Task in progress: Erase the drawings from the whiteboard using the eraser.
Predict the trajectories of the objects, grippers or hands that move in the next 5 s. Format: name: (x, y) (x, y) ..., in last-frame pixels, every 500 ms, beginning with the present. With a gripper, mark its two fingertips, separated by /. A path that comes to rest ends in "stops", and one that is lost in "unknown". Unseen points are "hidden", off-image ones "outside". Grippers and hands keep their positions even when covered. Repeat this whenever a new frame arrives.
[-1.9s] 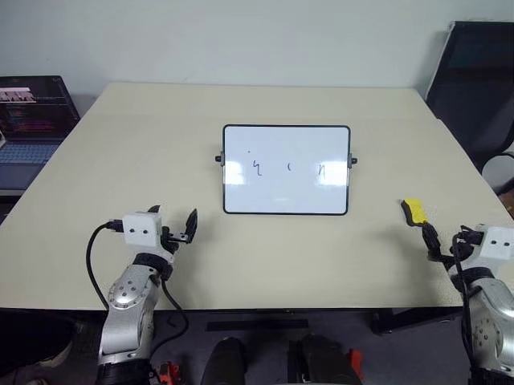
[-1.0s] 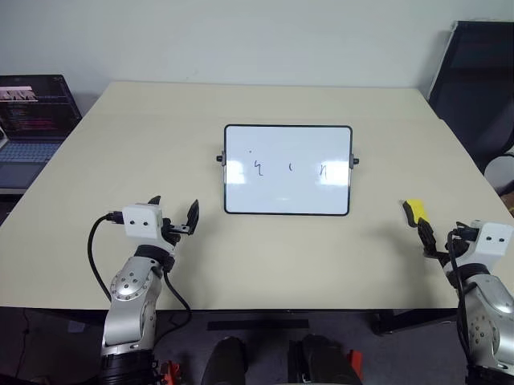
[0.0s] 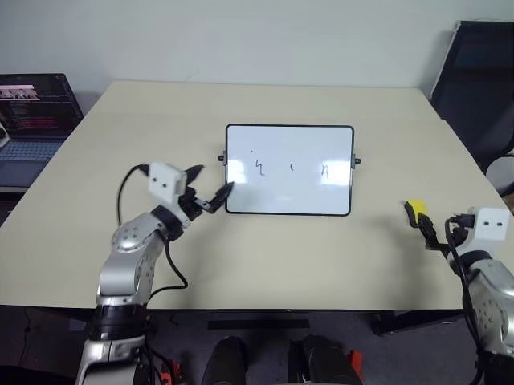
yellow and black eraser: (414, 213) (414, 213) (414, 213) (414, 213) (414, 213) (419, 211) (412, 201) (386, 179) (361, 157) (351, 156) (342, 158)
left gripper: (203, 166)/(234, 182) (266, 186)/(281, 212) (282, 197)/(293, 225) (283, 198)/(294, 227) (283, 197)/(293, 227) (282, 195)/(293, 224) (281, 191)/(294, 219) (279, 185)/(297, 210) (278, 179)/(301, 201) (265, 177)/(291, 197) (251, 178)/(280, 196)
right gripper: (419, 213)/(455, 214) (396, 199)/(433, 196) (395, 198)/(432, 196) (397, 202)/(434, 200) (398, 204)/(434, 202) (404, 203)/(432, 202) (399, 193)/(421, 191) (374, 171)/(397, 169) (349, 150)/(372, 148) (339, 149)/(362, 147) (330, 152)/(353, 149)

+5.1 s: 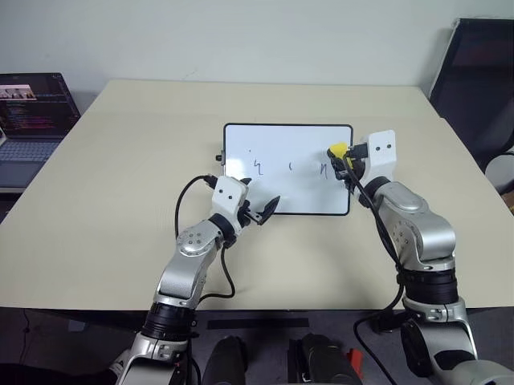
yellow and black eraser: (341, 157) (328, 153) (326, 162) (329, 188) (332, 184) (330, 174) (334, 182) (337, 187) (339, 190) (341, 192) (336, 182)
right gripper: (328, 151)/(351, 148) (316, 148)/(337, 144) (315, 158)/(335, 154) (319, 186)/(339, 181) (322, 181)/(341, 177) (318, 170)/(339, 167) (323, 179)/(343, 174) (325, 184)/(345, 179) (328, 188)/(346, 181) (329, 191)/(346, 183) (324, 180)/(341, 172)

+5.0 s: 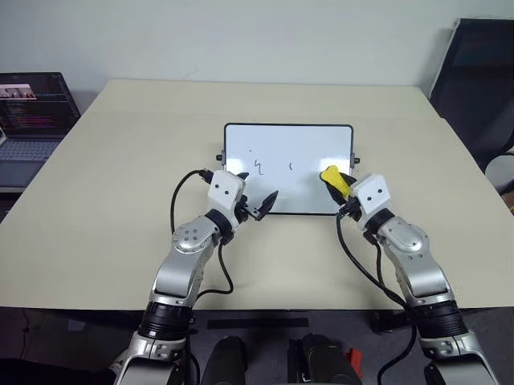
yellow and black eraser: (336, 182) (320, 172) (303, 162) (294, 163) (301, 180) (310, 185) (319, 184) (321, 188) (322, 188) (281, 160) (261, 152)
left gripper: (249, 173)/(278, 191) (247, 176)/(276, 194) (243, 180)/(273, 199) (242, 180)/(272, 198) (242, 182)/(271, 199) (243, 182)/(273, 200) (243, 182)/(273, 200) (243, 181)/(273, 199) (243, 180)/(273, 198) (225, 182)/(256, 197) (218, 184)/(248, 197)
right gripper: (324, 180)/(341, 172) (309, 172)/(325, 164) (292, 164)/(309, 155) (284, 165)/(299, 156) (292, 183)/(307, 174) (300, 187)/(315, 178) (308, 185)/(323, 176) (311, 189)/(325, 179) (311, 190)/(327, 180) (270, 160)/(285, 151) (251, 155)/(266, 144)

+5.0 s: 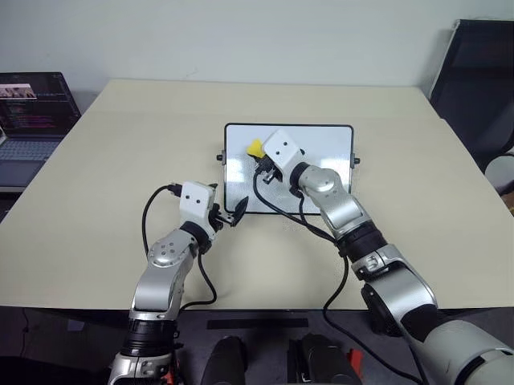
yellow and black eraser: (261, 152) (254, 148) (260, 156) (270, 168) (279, 188) (249, 164) (248, 150) (271, 163) (298, 173) (325, 183) (360, 188)
left gripper: (218, 184)/(248, 197) (222, 178)/(253, 192) (225, 179)/(255, 193) (226, 180)/(257, 193) (227, 180)/(258, 193) (226, 180)/(257, 193) (226, 180)/(257, 193) (226, 180)/(257, 193) (227, 180)/(257, 193) (227, 180)/(258, 193) (252, 183)/(279, 202)
right gripper: (251, 155)/(266, 144) (245, 152)/(259, 142) (251, 160)/(264, 149) (261, 172)/(275, 161) (271, 192)/(284, 182) (241, 169)/(254, 159) (240, 155)/(253, 144) (262, 167)/(276, 156) (288, 175)/(304, 166) (315, 184)/(332, 175) (349, 187)/(368, 181)

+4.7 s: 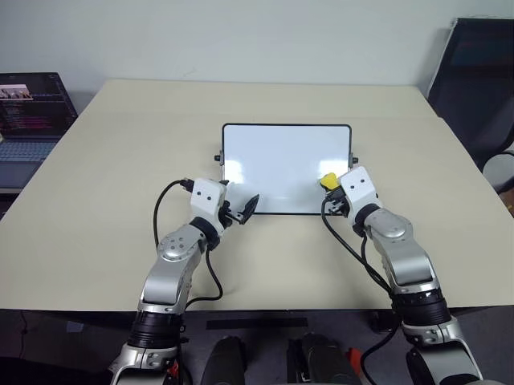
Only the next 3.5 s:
yellow and black eraser: (334, 187) (378, 188) (407, 198) (409, 213) (406, 218) stops
left gripper: (229, 180)/(259, 194) (268, 185)/(293, 207) (298, 193)/(317, 223) (308, 202)/(321, 236) (307, 204)/(319, 238) (303, 202)/(316, 236) (255, 185)/(276, 209) (174, 169)/(210, 178)
right gripper: (324, 188)/(341, 180) (366, 186)/(387, 182) (394, 194)/(417, 192) (397, 209)/(418, 206) (394, 212)/(416, 208) (390, 206)/(419, 204) (404, 193)/(441, 194) (430, 193)/(469, 195)

